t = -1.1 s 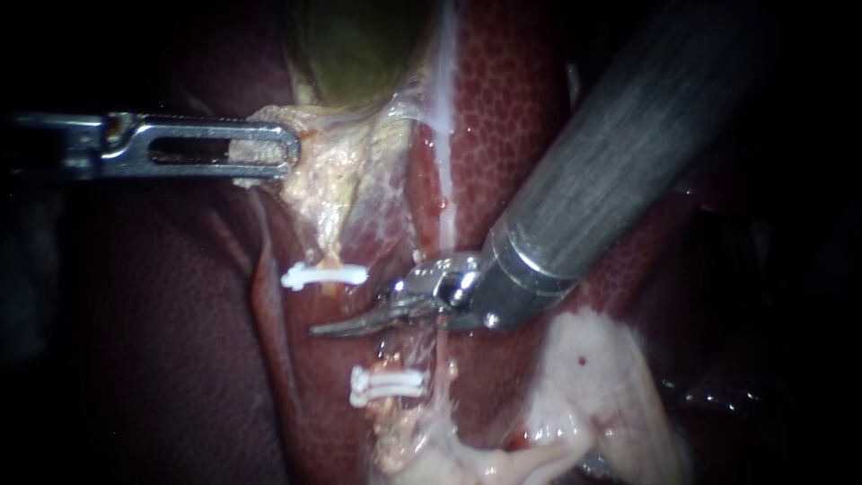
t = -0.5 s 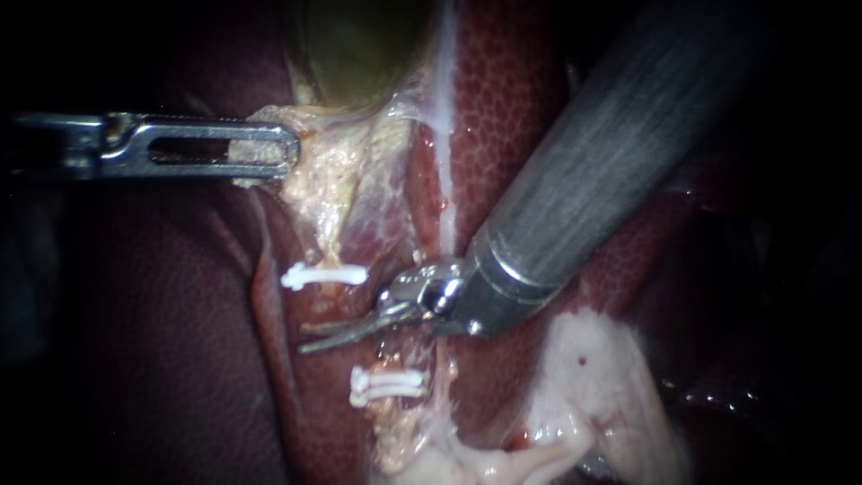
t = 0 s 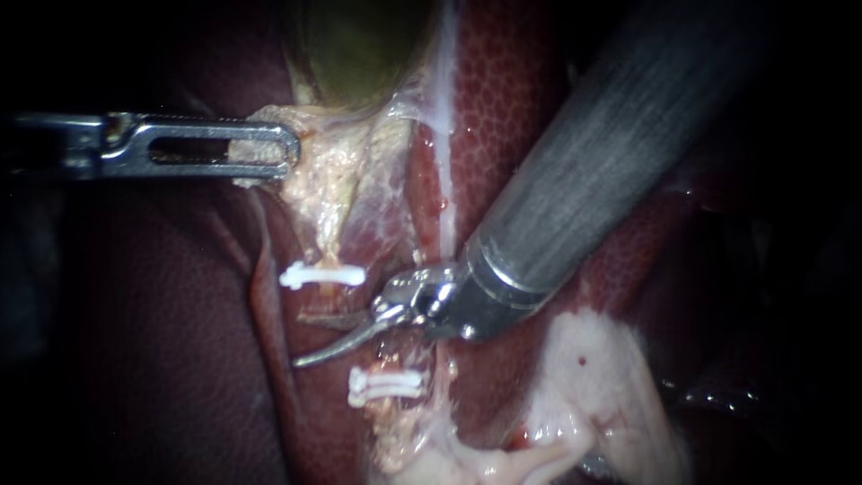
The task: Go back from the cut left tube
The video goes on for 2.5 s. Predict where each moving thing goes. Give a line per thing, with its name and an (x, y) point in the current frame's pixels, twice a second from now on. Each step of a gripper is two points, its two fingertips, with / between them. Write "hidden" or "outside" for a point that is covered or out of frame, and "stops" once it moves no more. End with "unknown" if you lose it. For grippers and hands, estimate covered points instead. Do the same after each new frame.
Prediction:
green gallbladder with pale duct: (347, 108) (347, 108) (349, 109) (353, 110) (364, 114) (373, 116)
single white surgical clip: (325, 276) (325, 276) (326, 277) (335, 279) (368, 284) (385, 282)
left gripper: (299, 151)/(294, 140) (299, 151)/(294, 140) (301, 152)/(296, 142) (310, 156)/(305, 145) (345, 170)/(340, 159) (374, 182)/(369, 171)
right gripper: (298, 317)/(292, 364) (356, 338)/(368, 395) (436, 287)/(450, 351) (502, 243)/(518, 314) (513, 237)/(527, 309) (510, 240)/(525, 313)

